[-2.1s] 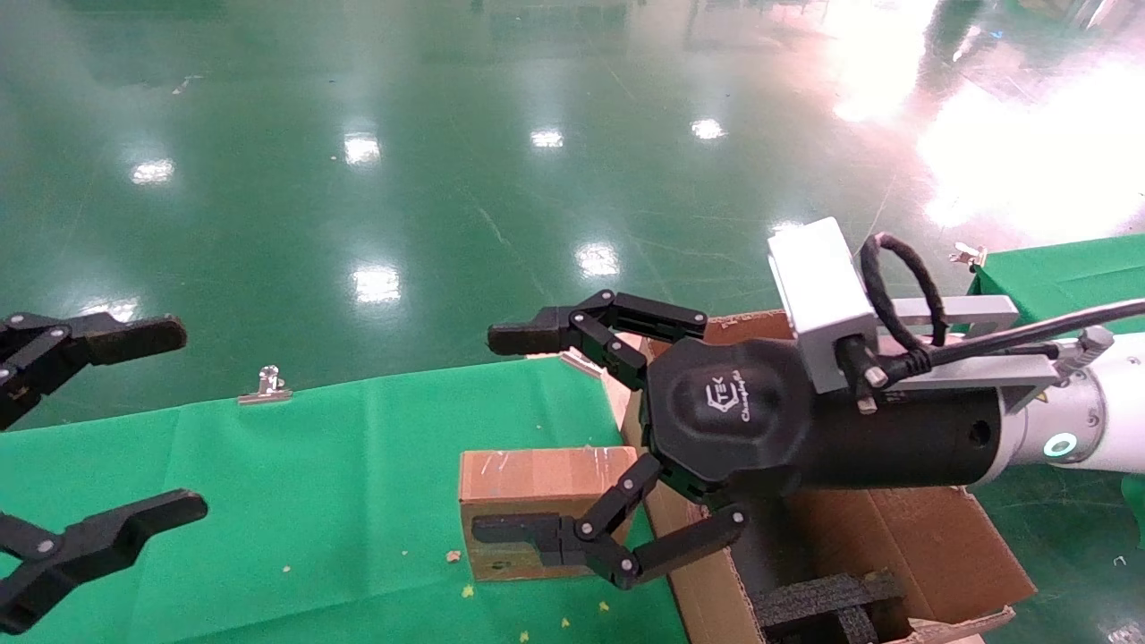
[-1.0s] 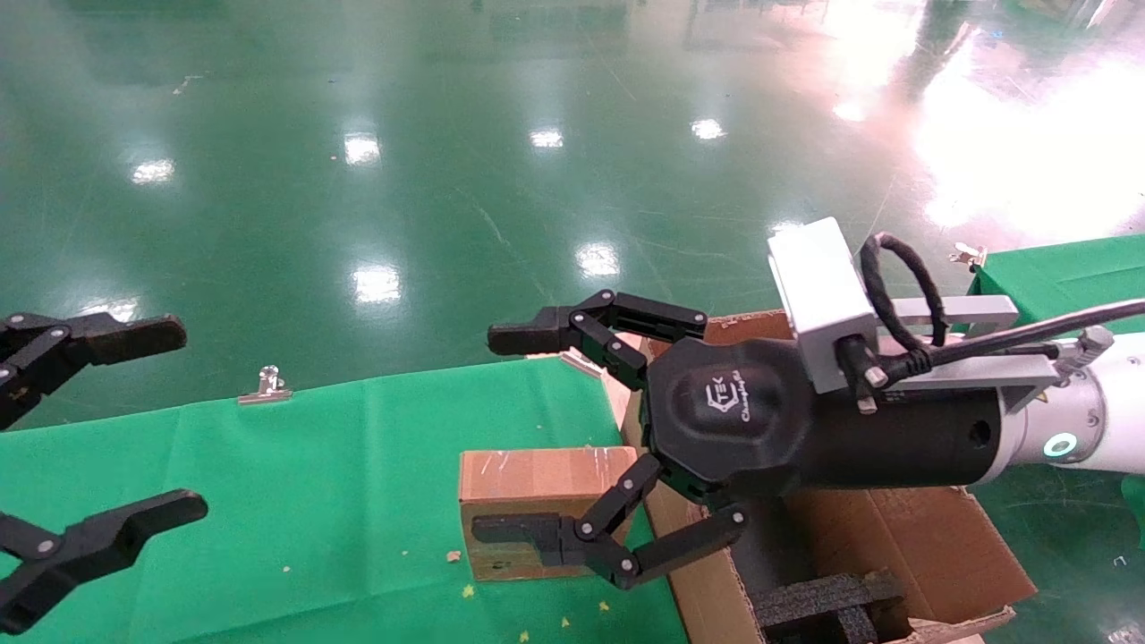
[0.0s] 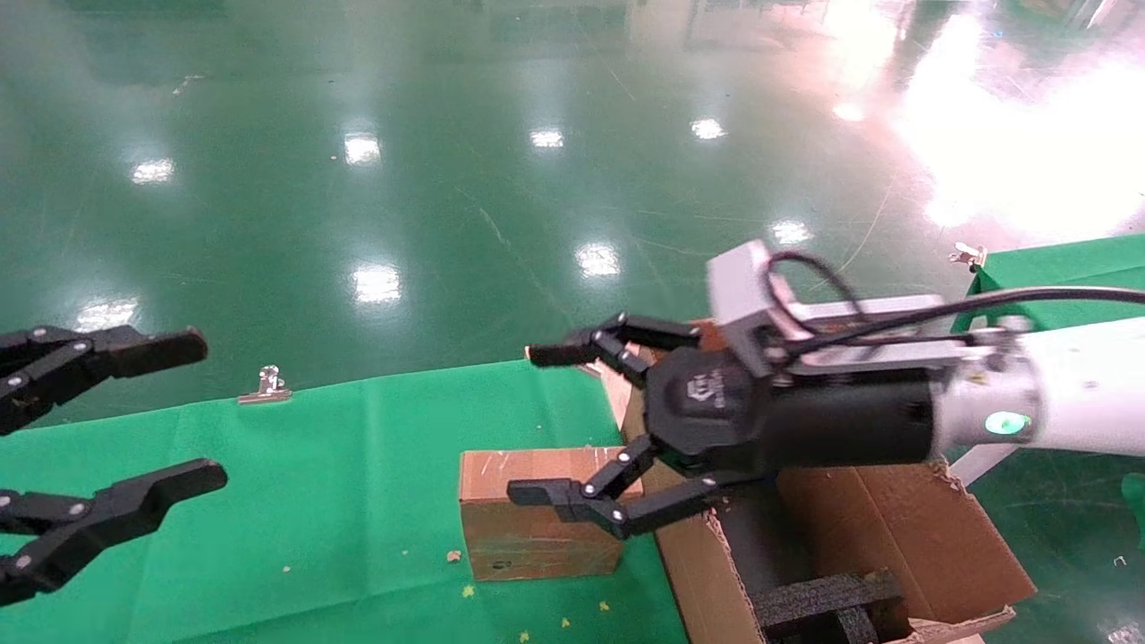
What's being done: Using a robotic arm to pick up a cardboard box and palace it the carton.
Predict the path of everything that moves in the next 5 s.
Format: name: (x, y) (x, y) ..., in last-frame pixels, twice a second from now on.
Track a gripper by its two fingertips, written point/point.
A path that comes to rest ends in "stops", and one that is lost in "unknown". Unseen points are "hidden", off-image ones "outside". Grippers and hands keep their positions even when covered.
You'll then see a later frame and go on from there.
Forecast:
small cardboard box: (544, 513) (544, 513) (544, 513) (544, 513) (545, 518) (545, 522) (585, 478) (652, 402) (718, 326) (773, 322) (821, 367)
robot's left gripper: (66, 499)/(49, 368) (85, 457)/(75, 393) (88, 430)/(86, 414) (88, 426)/(86, 418) (88, 435)/(84, 410) (82, 467)/(70, 386) (61, 506)/(43, 365) (50, 522)/(30, 359) stops
robot's right gripper: (508, 497)/(519, 391) (520, 519)/(523, 435) (549, 523)/(538, 446) (572, 526)/(552, 452) (569, 524)/(550, 455) (561, 517)/(548, 467) (555, 499)/(549, 474) (565, 383)/(560, 361) (691, 280)/(689, 257) (855, 357)/(855, 339) (902, 410)/(901, 392)

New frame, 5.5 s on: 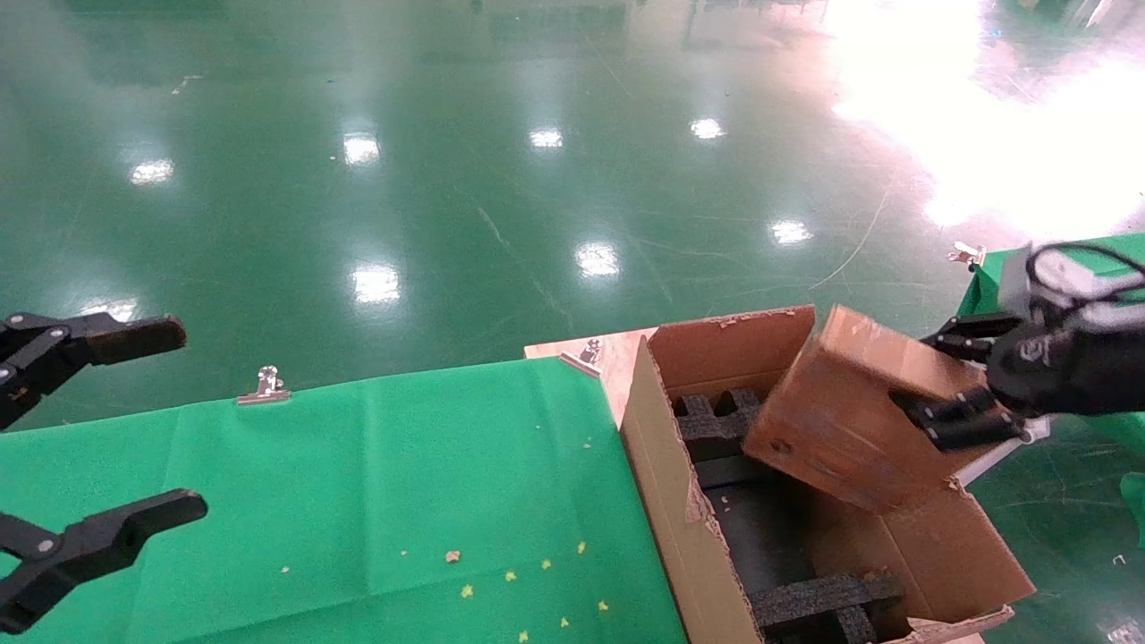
small cardboard box: (870, 411) (880, 426) (892, 439) (903, 443) (892, 448) (876, 462) (860, 473) (850, 482) (842, 492) (841, 497) (829, 508)
robot's right gripper: (888, 389)/(892, 375) (895, 398)/(904, 390) (905, 400)/(915, 395) (919, 402)/(931, 398) (900, 413)/(912, 410) (875, 430)/(887, 426) (857, 445)/(868, 441) (841, 461)/(852, 457) (836, 480)/(846, 476) stops

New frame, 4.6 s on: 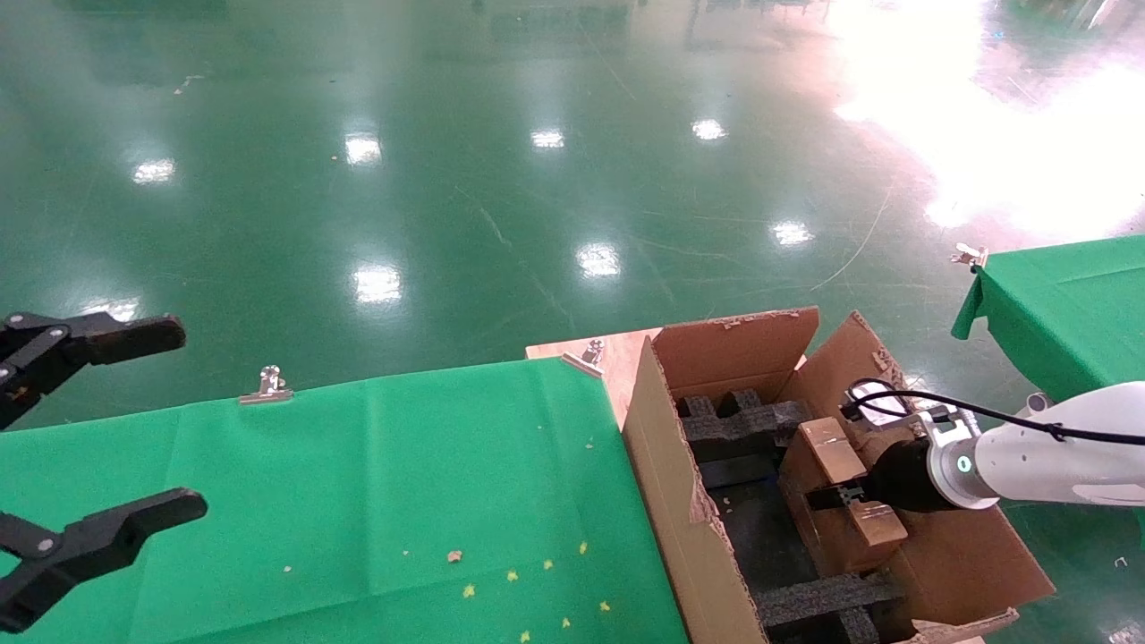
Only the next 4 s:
small cardboard box: (841, 497) (826, 511) (814, 522) stops
robot's right gripper: (833, 486)/(844, 482) (830, 480)/(850, 472) (812, 437)/(852, 421) (748, 320)/(801, 306) (719, 292)/(772, 283) (657, 315)/(705, 294) (579, 354)/(621, 310) (516, 405)/(547, 329) (481, 475)/(497, 352)

